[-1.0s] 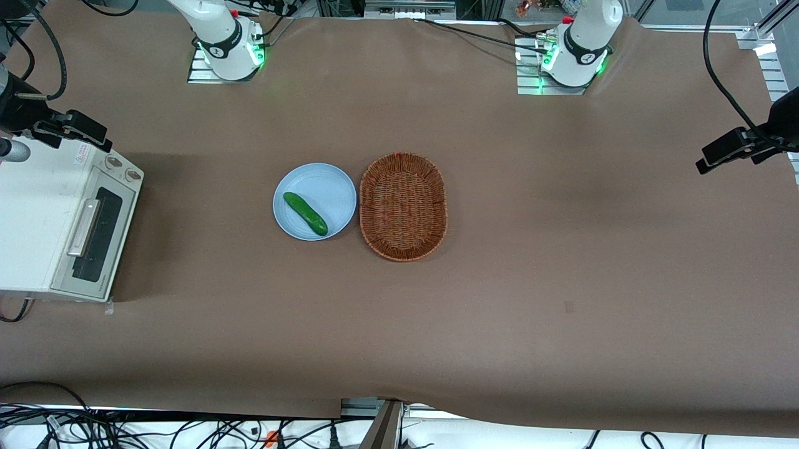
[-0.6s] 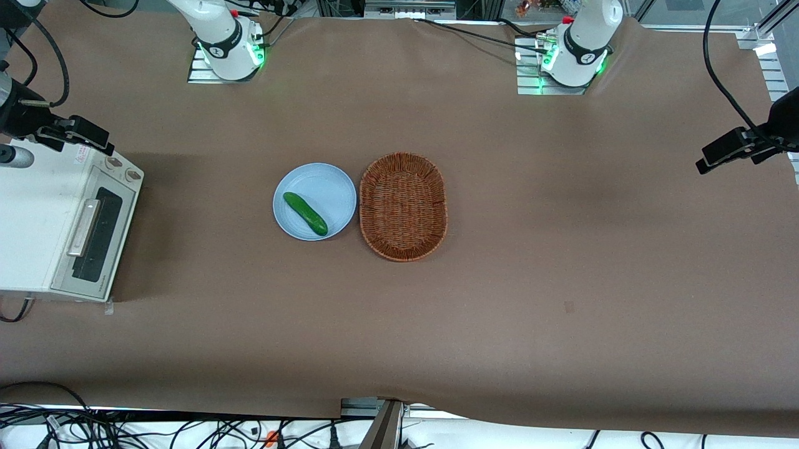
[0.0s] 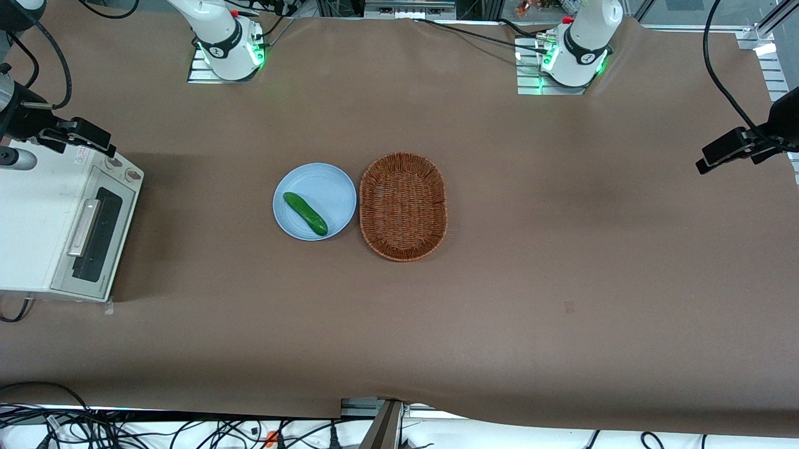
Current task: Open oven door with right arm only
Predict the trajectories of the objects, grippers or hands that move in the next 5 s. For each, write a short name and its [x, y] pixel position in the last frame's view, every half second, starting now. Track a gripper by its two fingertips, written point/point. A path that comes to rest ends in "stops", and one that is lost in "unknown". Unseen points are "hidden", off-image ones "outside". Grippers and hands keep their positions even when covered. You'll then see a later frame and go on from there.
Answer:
oven door with glass window: [96, 236] [96, 236] [96, 236] [96, 236] [96, 236] [96, 236] [96, 236] [96, 236] [96, 236] [104, 236] [119, 237]
gripper: [66, 149]/[111, 153] [68, 151]/[113, 155] [73, 154]/[118, 157] [94, 165]/[130, 168] [106, 160]/[109, 160] [88, 177]/[88, 177] [77, 221]/[77, 221] [79, 228]/[80, 228] [78, 229]/[79, 229] [104, 231]/[105, 231] [138, 234]/[138, 234]

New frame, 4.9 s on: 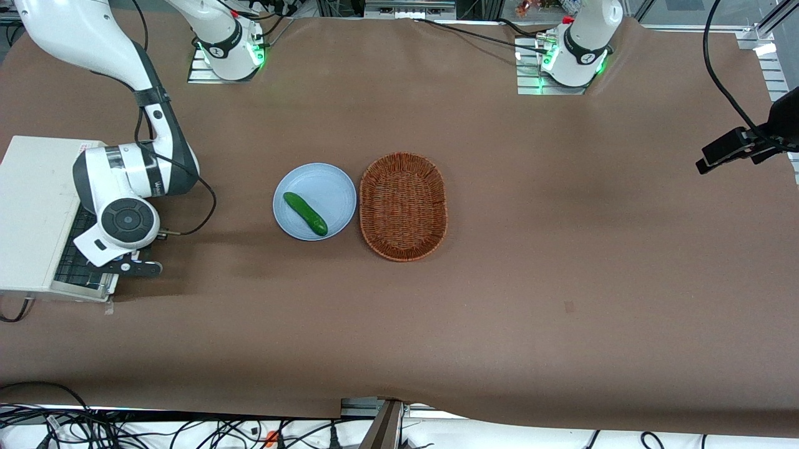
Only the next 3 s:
oven door with glass window: [116, 237] [130, 239] [137, 241] [143, 243] stops
gripper: [135, 233]/[135, 233] [153, 236]/[153, 236] [177, 238]/[177, 238] [185, 232]/[186, 232] [186, 223]/[186, 223] [189, 218]/[190, 218] [159, 229]/[163, 229]

